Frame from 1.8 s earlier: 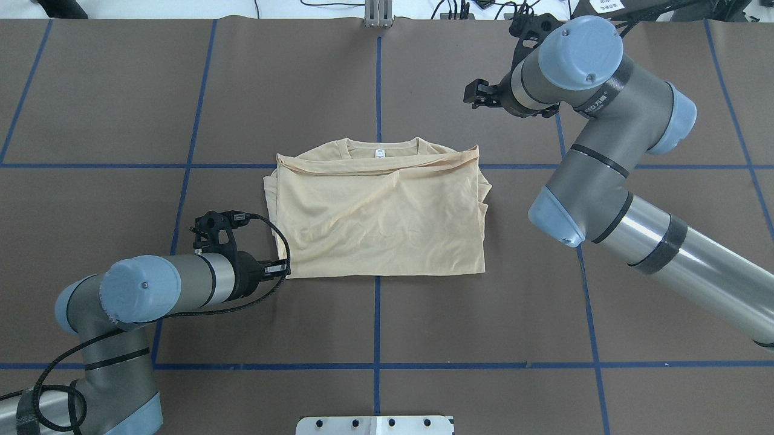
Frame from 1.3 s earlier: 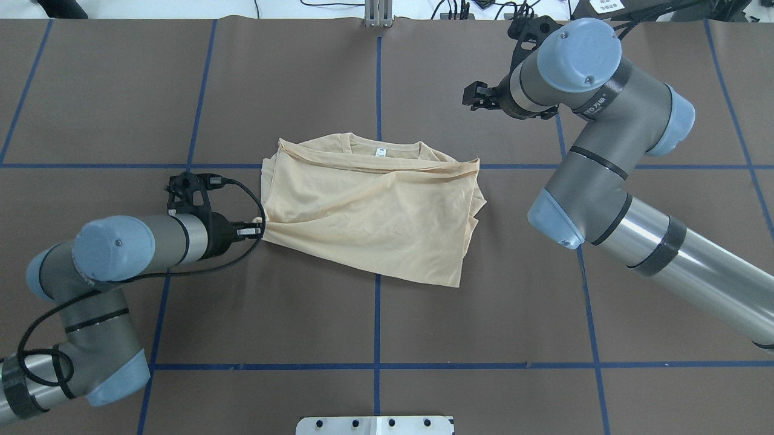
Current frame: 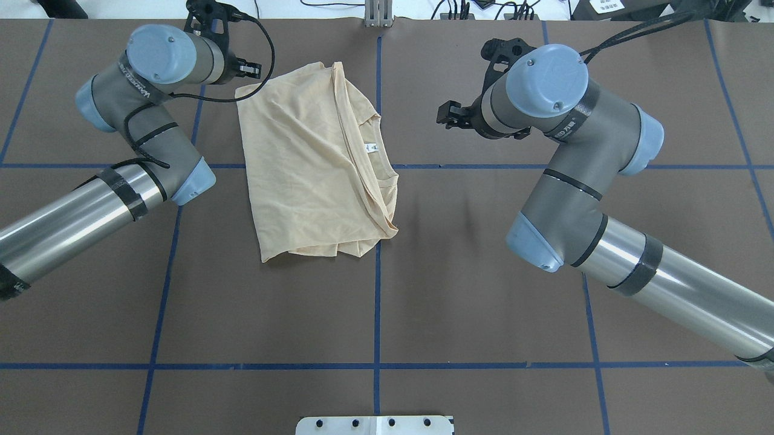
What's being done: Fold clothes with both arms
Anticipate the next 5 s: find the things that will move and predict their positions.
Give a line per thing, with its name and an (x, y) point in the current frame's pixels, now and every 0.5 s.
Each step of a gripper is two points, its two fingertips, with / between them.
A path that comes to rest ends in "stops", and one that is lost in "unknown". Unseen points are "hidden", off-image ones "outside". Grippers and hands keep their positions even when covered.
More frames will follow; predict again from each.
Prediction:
cream T-shirt: (314, 166) (314, 166) (314, 166) (314, 166) (315, 166) (330, 177) (351, 193) stops
robot's left gripper: (236, 68)/(254, 71) (213, 71)/(251, 80) stops
robot's right gripper: (446, 125)/(490, 134) (390, 137)/(430, 151) (377, 158)/(405, 167) (379, 176)/(400, 182) (389, 181)/(392, 182) (411, 201)/(411, 201) (426, 233)/(426, 233) (409, 218)/(435, 221) (382, 198)/(428, 202) (383, 230)/(426, 232) (400, 243)/(414, 243)

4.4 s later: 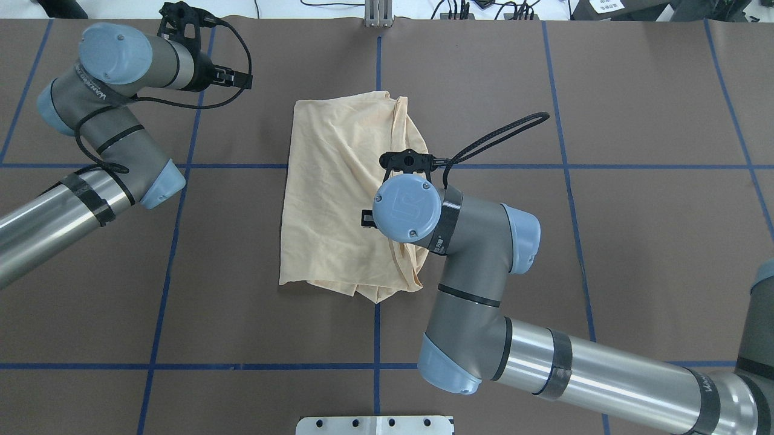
cream T-shirt: (353, 196) (353, 196) (353, 196) (362, 201) stops
robot's left gripper: (211, 74)/(250, 83) (211, 74)/(250, 83) (212, 74)/(250, 83) (212, 74)/(251, 83) (212, 74)/(251, 83) (226, 84)/(264, 89) (257, 167)/(293, 168) (266, 234)/(303, 233) (276, 262)/(316, 260) (295, 286)/(330, 284) (294, 288)/(326, 287)
robot's right gripper: (382, 223)/(427, 226) (397, 243)/(418, 243) (406, 243)/(406, 243) (440, 254)/(440, 254) (435, 252)/(454, 252) (416, 228)/(463, 230) (445, 234)/(493, 236) (454, 231)/(502, 234) stops

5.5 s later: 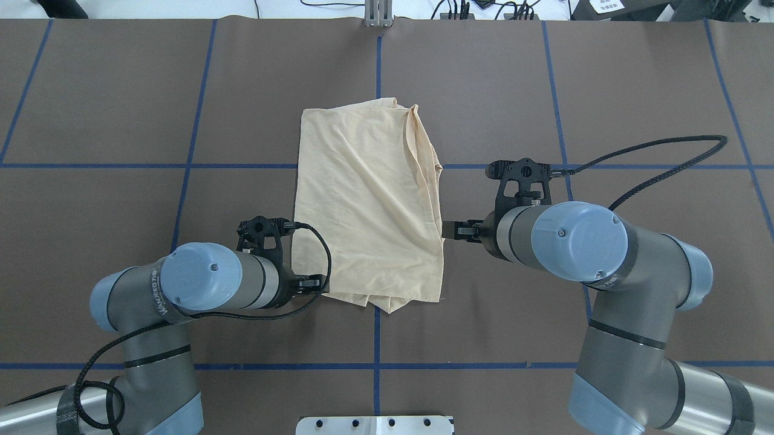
cream T-shirt: (366, 204) (366, 204) (366, 204) (366, 204) (366, 204) (366, 204) (366, 204) (366, 204) (376, 222) (383, 244) (387, 246)
robot's left gripper: (290, 289)/(323, 287) (291, 289)/(322, 288) (302, 289)/(317, 288) (312, 287)/(313, 287) (312, 287)/(313, 286) (313, 286)/(314, 286) (313, 286)/(314, 286) (313, 286)/(314, 286) (319, 287)/(320, 287) (313, 322)/(315, 321) (320, 284)/(322, 284)
robot's right gripper: (453, 229)/(501, 231) (453, 229)/(501, 231) (453, 229)/(501, 231) (444, 228)/(488, 234) (427, 230)/(464, 240) (426, 233)/(448, 240) (423, 238)/(442, 244) (432, 241)/(433, 242) (436, 259)/(438, 259) (447, 297)/(449, 298) (446, 252)/(448, 253)

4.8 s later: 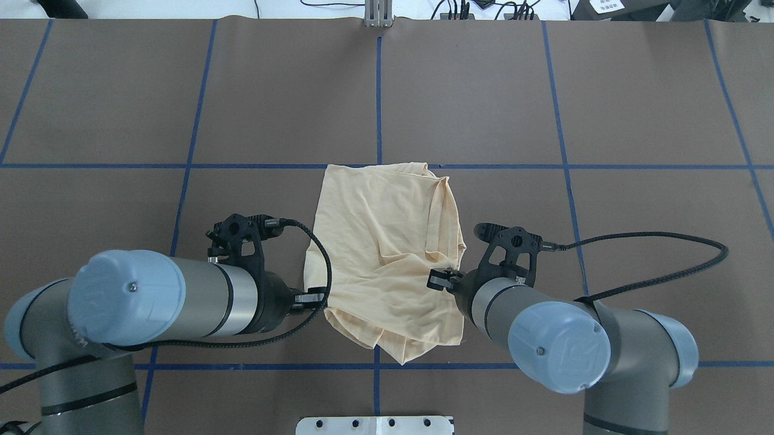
cream T-shirt: (387, 259) (386, 228) (382, 215) (391, 203) stops
robot's left gripper: (316, 311)/(317, 311) (320, 237)/(322, 237) (323, 177)/(325, 177) (328, 155)/(330, 154) (298, 135)/(327, 134) (248, 117)/(290, 126) (245, 117)/(287, 125) (244, 117)/(286, 125) (244, 117)/(286, 125) (240, 119)/(282, 126) (239, 120)/(281, 127)
robot's right gripper: (449, 276)/(450, 276) (447, 217)/(449, 217) (444, 184)/(446, 184) (446, 165)/(449, 166) (402, 144)/(439, 155) (365, 184)/(409, 192) (358, 190)/(386, 191) (373, 182)/(375, 182) (387, 144)/(388, 144) (362, 113)/(380, 111) (342, 131)/(386, 131)

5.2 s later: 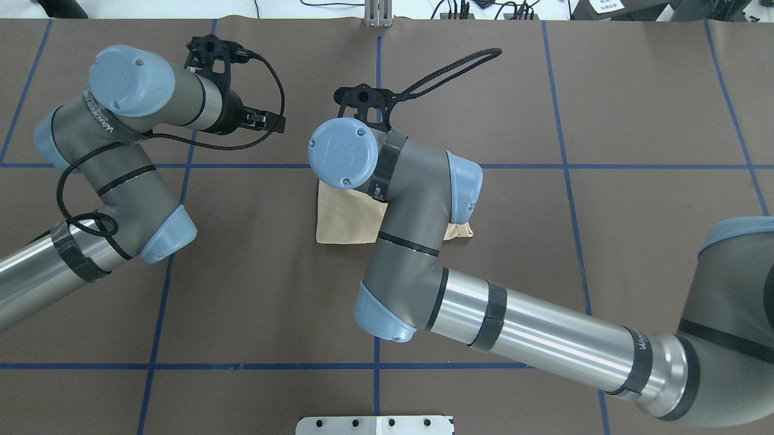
robot's left gripper: (239, 120)/(281, 128) (239, 120)/(281, 128) (240, 120)/(282, 128) (240, 121)/(282, 128) (240, 120)/(282, 128) (240, 119)/(282, 127) (234, 121)/(276, 129) (155, 103)/(203, 120) outside/(25, 86) outside outside
robot's right gripper: (351, 159)/(397, 161) (373, 184)/(405, 188) (371, 189)/(399, 194) (385, 192)/(405, 195) (419, 151)/(419, 151) (430, 113)/(430, 113) (428, 97)/(448, 99) (526, 96)/(578, 92) (707, 121)/(762, 108) outside outside

